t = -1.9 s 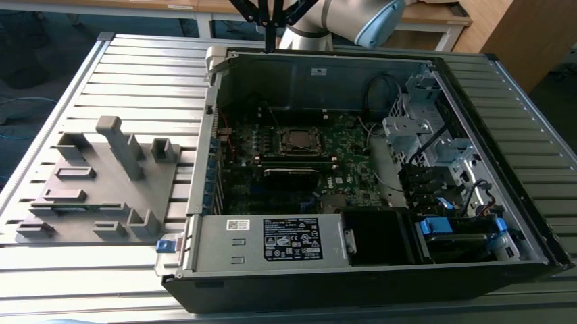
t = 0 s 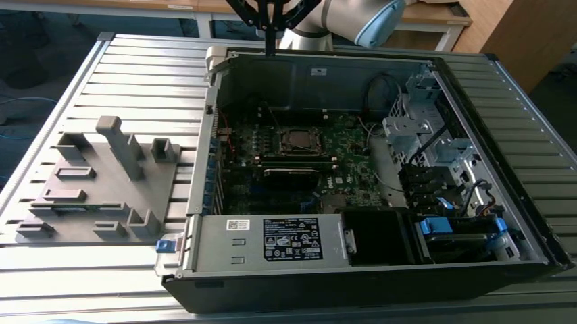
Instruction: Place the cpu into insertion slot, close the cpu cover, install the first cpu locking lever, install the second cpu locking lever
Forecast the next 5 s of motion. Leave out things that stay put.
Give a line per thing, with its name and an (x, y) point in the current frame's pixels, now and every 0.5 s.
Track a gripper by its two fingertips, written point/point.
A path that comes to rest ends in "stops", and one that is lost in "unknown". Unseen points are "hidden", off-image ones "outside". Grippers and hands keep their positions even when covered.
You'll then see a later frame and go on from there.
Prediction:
gripper: (271, 61)/(271, 61) (271, 66)/(271, 66) (271, 70)/(271, 70) (271, 74)/(271, 74) (271, 75)/(271, 75) (271, 75)/(271, 75) (271, 76)/(271, 76) (271, 76)/(271, 76) (271, 77)/(271, 77) (271, 79)/(271, 79) (270, 83)/(270, 83)

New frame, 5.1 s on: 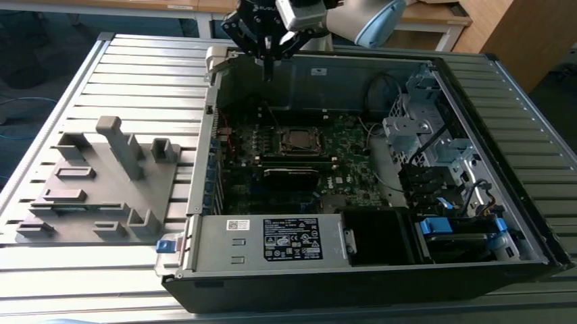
gripper: (270, 84)/(270, 84) (270, 88)/(269, 88) (268, 90)/(268, 90) (264, 91)/(264, 91) (263, 93)/(263, 93) (263, 93)/(263, 93) (262, 91)/(262, 91) (261, 94)/(261, 94) stops

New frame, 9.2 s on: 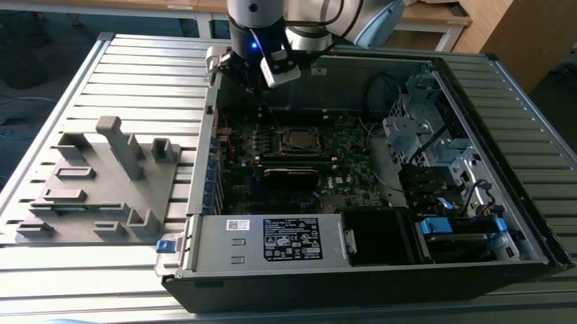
metal CPU locking lever: (273, 116) (273, 116) (273, 116) (273, 116) (273, 116) (273, 116) (274, 116) (277, 116) (284, 114) (295, 119) (295, 119)
gripper: (261, 105)/(261, 105) (261, 107)/(261, 107) (261, 106)/(261, 106) (261, 106)/(261, 106) (261, 108)/(261, 108) (262, 108)/(262, 108) (265, 108)/(265, 108) (273, 108)/(273, 108) (280, 108)/(280, 108) stops

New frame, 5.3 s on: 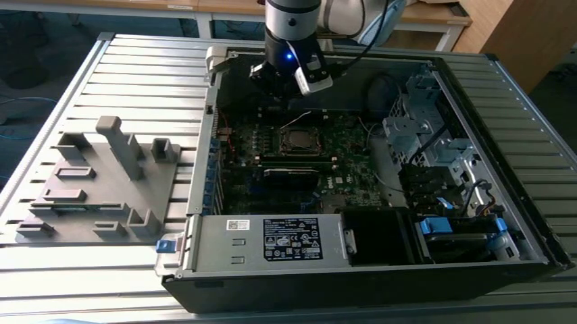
gripper: (286, 111)/(286, 111) (287, 111)/(287, 111) (291, 112)/(291, 112) (296, 112)/(296, 112) (299, 112)/(298, 112) stops

